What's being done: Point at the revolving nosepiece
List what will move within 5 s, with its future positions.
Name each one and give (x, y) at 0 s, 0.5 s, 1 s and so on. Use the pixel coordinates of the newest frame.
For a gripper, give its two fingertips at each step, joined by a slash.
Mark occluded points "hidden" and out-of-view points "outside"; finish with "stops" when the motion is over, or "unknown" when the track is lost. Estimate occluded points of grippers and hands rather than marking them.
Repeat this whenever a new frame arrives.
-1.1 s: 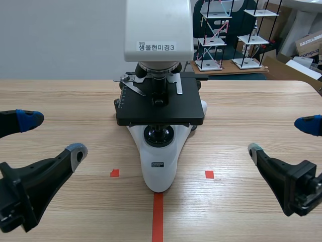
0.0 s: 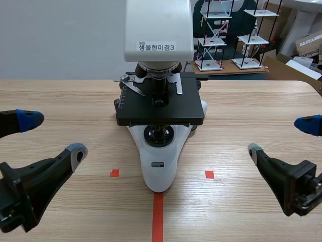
robot's right gripper: (257, 147)/(300, 123) (272, 131)/(288, 122) (274, 70)/(274, 70) (239, 73)/(239, 73) (220, 58)/(220, 58) (211, 59)/(211, 59) stops

